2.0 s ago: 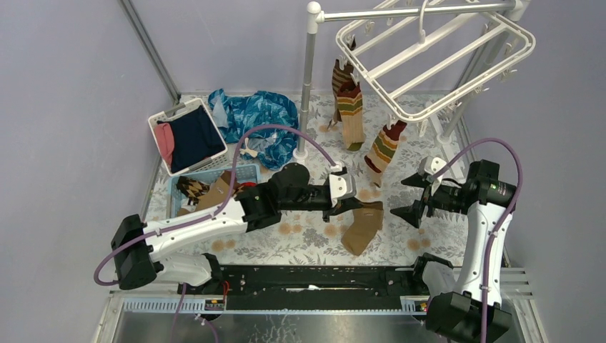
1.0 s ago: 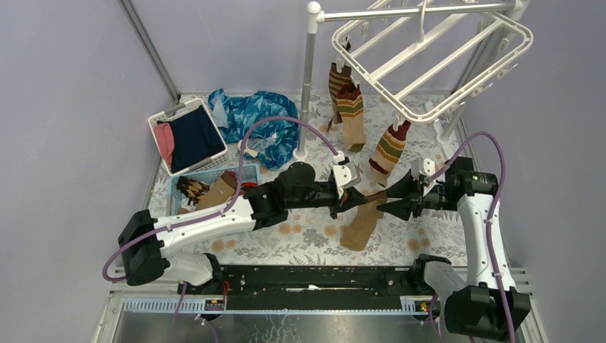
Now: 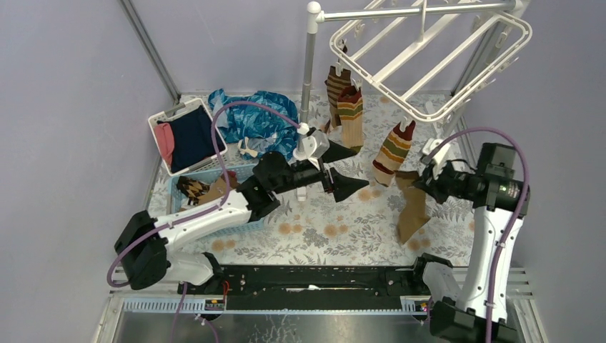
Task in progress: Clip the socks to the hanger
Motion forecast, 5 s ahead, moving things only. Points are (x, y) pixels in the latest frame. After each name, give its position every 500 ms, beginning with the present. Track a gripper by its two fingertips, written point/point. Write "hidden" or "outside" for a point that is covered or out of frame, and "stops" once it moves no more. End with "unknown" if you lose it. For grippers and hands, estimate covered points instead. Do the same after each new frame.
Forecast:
brown sock: (412, 206) (441, 190) (434, 194) (433, 192) (419, 192) (399, 191) (389, 193) (387, 191) (389, 189) stops
striped sock with red cuff: (394, 153) (399, 152) (399, 152) (392, 150) (369, 140) (350, 129) (352, 131) (360, 134) (370, 137) (381, 141) (390, 144)
striped sock with olive toe: (350, 118) (352, 117) (351, 117) (350, 116) (345, 104) (343, 89) (346, 91) (348, 98) (349, 105) (349, 110) (349, 112)
brown striped sock: (335, 97) (337, 99) (336, 99) (337, 96) (346, 78) (363, 55) (369, 60) (364, 66) (355, 72) (347, 81) (339, 91)
robot's left gripper: (360, 157)/(371, 184) (396, 151)/(408, 172) (396, 117)/(417, 137) (405, 113)/(415, 120) (375, 98)/(380, 101) (354, 85)/(359, 88) (358, 89)/(363, 93) (346, 97)/(359, 109) (347, 120)/(359, 147) (384, 126)/(393, 158) (402, 125)/(414, 154)
robot's right gripper: (414, 183)/(414, 183) (444, 171)/(444, 171) (440, 171)/(440, 171) (437, 173)/(437, 173) (431, 172)/(431, 172) (403, 178)/(403, 178) (396, 178)/(396, 178) (396, 173)/(396, 173) (396, 169)/(396, 169) stops

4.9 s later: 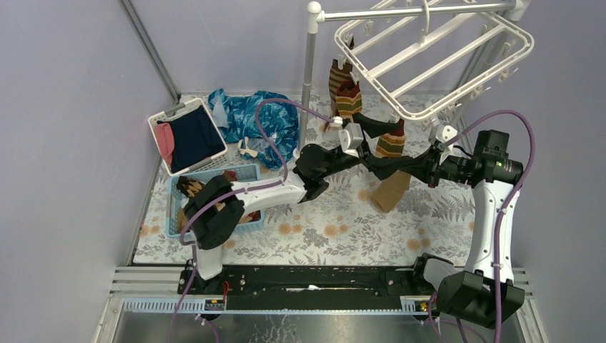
striped sock with red cuff: (390, 145) (390, 139) (399, 145) (398, 148) (398, 149) (394, 150) (372, 144) (352, 132) (342, 125) (347, 129) (350, 131)
striped sock with olive toe: (348, 112) (351, 115) (349, 116) (353, 115) (349, 115) (352, 115) (346, 107) (347, 93) (357, 93) (350, 92) (352, 95)
brown striped sock: (339, 90) (340, 96) (334, 97) (338, 97) (336, 97) (341, 97) (340, 80) (368, 58) (385, 63) (373, 59) (375, 60)
robot's left gripper: (401, 126)/(412, 156) (406, 122)/(419, 150) (408, 124)/(421, 154) (393, 125)/(407, 148) (398, 111)/(415, 134) (401, 113)/(412, 125) (381, 110)/(389, 116) (354, 94)/(362, 99) (347, 89)/(354, 95) (345, 88)/(356, 97) (333, 103)/(348, 115)

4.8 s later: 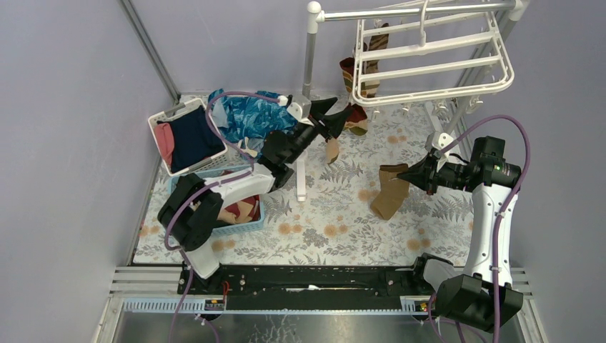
striped sock with red cuff: (345, 128) (361, 137) (346, 125) (350, 129) (355, 133) (369, 135) (365, 135) (365, 138) (368, 141) (363, 143) (362, 140)
brown striped sock: (375, 60) (375, 61) (372, 58) (366, 58) (359, 58) stops
robot's left gripper: (338, 97)/(352, 107) (340, 109)/(354, 133) (358, 106)/(364, 133) (371, 113)/(378, 137) (378, 102)/(385, 123) (387, 104)/(395, 125) (393, 102)/(401, 120) (391, 104)/(402, 121) (396, 111)/(406, 128) (397, 107)/(408, 124) (395, 104)/(407, 120)

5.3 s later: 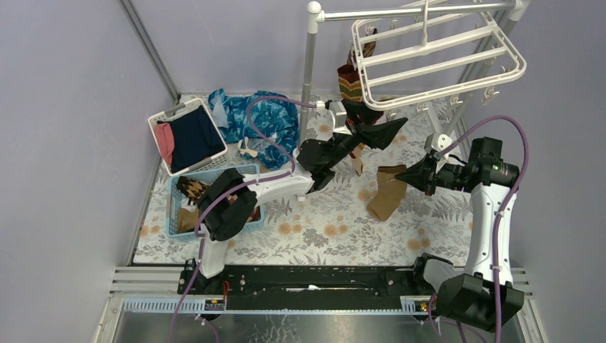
brown sock: (387, 192) (387, 192) (387, 192) (387, 191) (387, 178) (385, 165) (382, 162) (380, 165) (379, 164) stops
brown striped sock: (361, 62) (361, 61) (361, 61) (360, 61) (360, 62) (361, 62) (361, 63) (359, 63) (358, 63) (353, 61) (343, 58)
robot's left gripper: (393, 100)/(406, 117) (389, 101)/(402, 117) (388, 101)/(400, 116) (391, 105)/(397, 112) stops
robot's right gripper: (395, 176)/(395, 176) (395, 176)/(395, 176) (395, 176)/(395, 176) (395, 174)/(395, 174) (397, 159)/(397, 159) (398, 146)/(398, 146) (395, 142)/(395, 142) (393, 144)/(393, 144) (391, 145)/(391, 145) (392, 137)/(392, 137) (392, 135)/(392, 135)

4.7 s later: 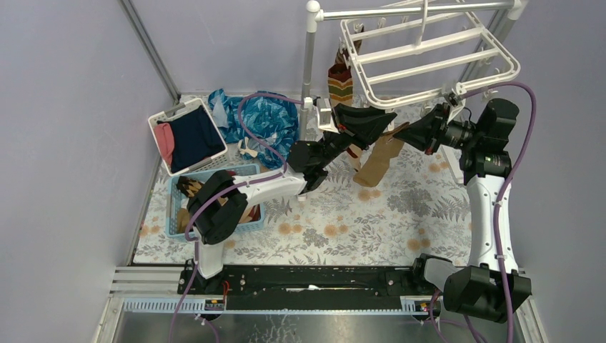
brown striped sock: (347, 60) (341, 57) (343, 57) (341, 57) (339, 56) (336, 56) (335, 56) (338, 56) (344, 56) (353, 57) (352, 59)
robot's right gripper: (393, 133)/(393, 133) (392, 136)/(392, 136) (392, 136)/(392, 136) (392, 135)/(392, 135) (392, 134)/(392, 134) (391, 135)/(391, 135) (390, 139)/(390, 139) (388, 145)/(388, 145) stops

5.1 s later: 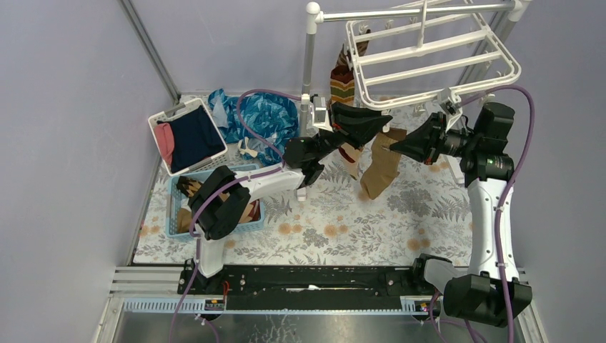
brown sock: (383, 164) (385, 165) (383, 177) (383, 171) (383, 163) (382, 160) (380, 160) (378, 162) (373, 166) (370, 167) (368, 166)
brown striped sock: (352, 60) (368, 62) (360, 62) stops
robot's right gripper: (389, 146)/(389, 145) (390, 148)/(391, 147) (389, 167)/(389, 166) (388, 153)/(388, 151) (386, 142)/(387, 141) (384, 142)/(384, 141) (384, 141)/(384, 140) (383, 143)/(383, 142) (376, 149)/(376, 148) (374, 148)/(374, 147) (374, 144)/(374, 143)

